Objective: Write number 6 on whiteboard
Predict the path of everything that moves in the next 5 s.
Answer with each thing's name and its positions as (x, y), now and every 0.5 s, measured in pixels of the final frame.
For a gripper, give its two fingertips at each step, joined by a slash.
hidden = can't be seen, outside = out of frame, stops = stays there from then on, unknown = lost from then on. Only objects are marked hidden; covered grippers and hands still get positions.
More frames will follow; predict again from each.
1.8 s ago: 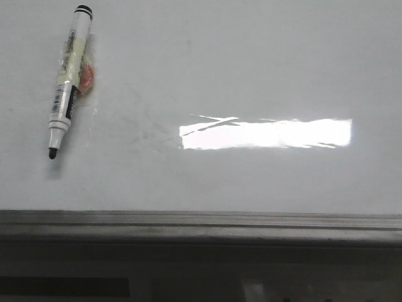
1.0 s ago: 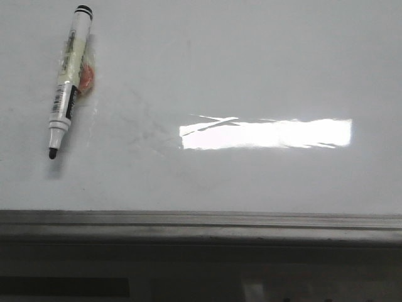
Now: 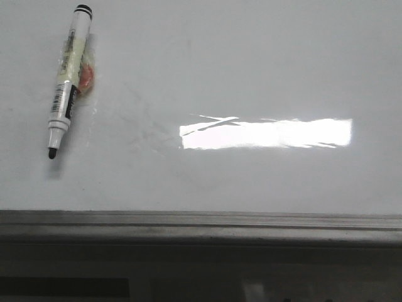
white marker with taped red magnet: (70, 81) (70, 81) (70, 81) (70, 81) (70, 81) (80, 78) (123, 62) (177, 66) (170, 81) (175, 54) (179, 28)
left gripper: outside outside outside outside outside (80, 118)/(57, 114) (114, 111)/(92, 99) (147, 139)/(128, 109) (147, 156)/(128, 121) outside outside
right gripper: outside outside outside outside outside outside outside (288, 8)/(313, 16) (181, 19)/(229, 14) outside outside

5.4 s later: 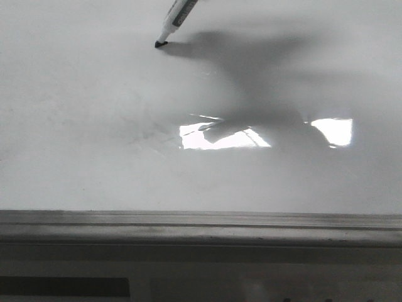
white marker with taped red magnet: (183, 8) (173, 21) (163, 35) (134, 49) (104, 63) (74, 77) (57, 97) (66, 103) stops
left gripper: outside outside outside outside outside (82, 137)/(59, 130) (73, 138)/(42, 146) (71, 86)/(28, 111) outside outside outside

